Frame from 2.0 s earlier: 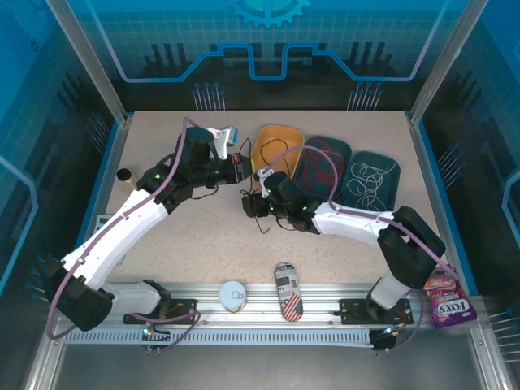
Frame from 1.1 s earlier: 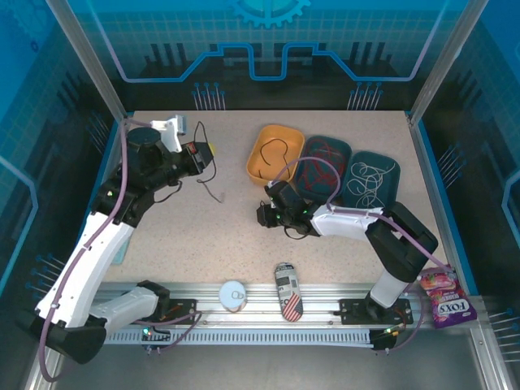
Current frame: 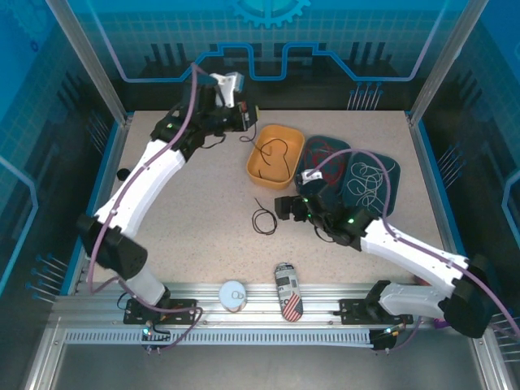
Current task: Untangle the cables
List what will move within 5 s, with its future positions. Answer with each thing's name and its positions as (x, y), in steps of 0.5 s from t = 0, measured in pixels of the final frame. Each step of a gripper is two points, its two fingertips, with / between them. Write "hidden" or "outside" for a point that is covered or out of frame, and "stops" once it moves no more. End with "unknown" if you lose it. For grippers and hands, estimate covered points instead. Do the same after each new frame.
thin wavy black cable: (253, 138) (270, 121) (275, 142) (276, 155) stops
robot's left gripper: (257, 113)/(257, 113) (278, 98)/(278, 98) (287, 127)/(287, 128) (283, 152)/(283, 153) (280, 164)/(284, 166) (274, 151)/(291, 156) (231, 152)/(261, 155) (190, 203)/(219, 196) (192, 220)/(217, 209) (197, 220)/(222, 209) (201, 223)/(226, 213)
robot's right gripper: (281, 200)/(310, 196) (314, 194)/(346, 193) (317, 194)/(350, 194) (321, 192)/(354, 193) (321, 193)/(354, 194) (319, 195)/(352, 196) (293, 201)/(322, 197) (275, 216)/(288, 213) (273, 217)/(281, 216) (272, 218)/(275, 217) (270, 213)/(271, 213)

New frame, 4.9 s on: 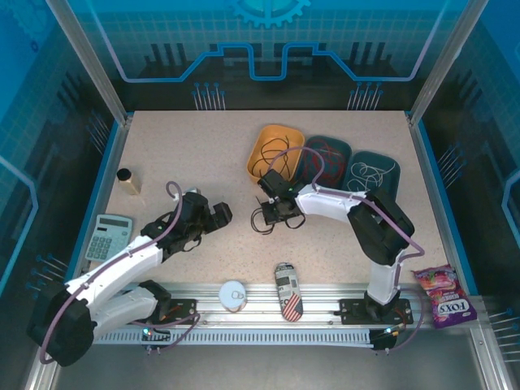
coiled black cable: (262, 219) (246, 197) (251, 190) (256, 183) (258, 177) (261, 175) (272, 161) (287, 139) (278, 130) (280, 130) (279, 140)
robot's left gripper: (200, 223)/(225, 212) (208, 221)/(233, 212) (227, 209)/(240, 206) (246, 206)/(261, 210) (250, 199)/(264, 202) (246, 191)/(246, 191) (212, 181)/(212, 181) (221, 197)/(239, 198) (217, 201)/(238, 202) (211, 202)/(234, 202) (210, 203)/(233, 203)
robot's right gripper: (272, 216)/(273, 216) (257, 194)/(258, 194) (262, 185)/(263, 185) (271, 178)/(271, 178) (271, 175)/(271, 175) (277, 174)/(277, 175) (310, 169)/(310, 169) (302, 138)/(302, 138) (295, 113)/(296, 113) (294, 112)/(295, 112) (290, 134)/(290, 134)

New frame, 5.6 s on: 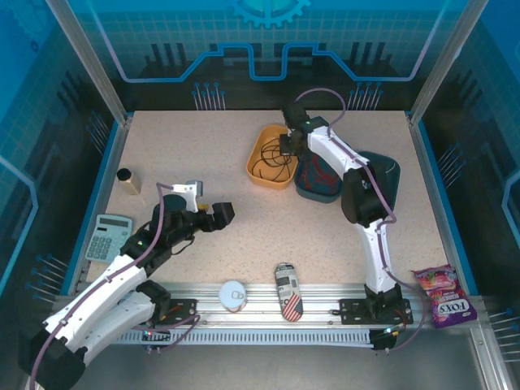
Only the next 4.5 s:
robot's left gripper: (208, 206)/(232, 206) (206, 207)/(230, 206) (189, 199)/(217, 199) (162, 196)/(194, 194) (150, 193)/(179, 187) (166, 187)/(192, 186) (176, 187)/(201, 189) (175, 179)/(201, 181) stops
robot's right gripper: (289, 151)/(290, 151) (285, 147)/(299, 147) (303, 154)/(333, 151) (330, 182)/(361, 182) (347, 177)/(378, 179) (359, 183)/(389, 186) (350, 187)/(380, 188) (345, 182)/(373, 182) (342, 184)/(370, 183) (333, 182)/(359, 177)

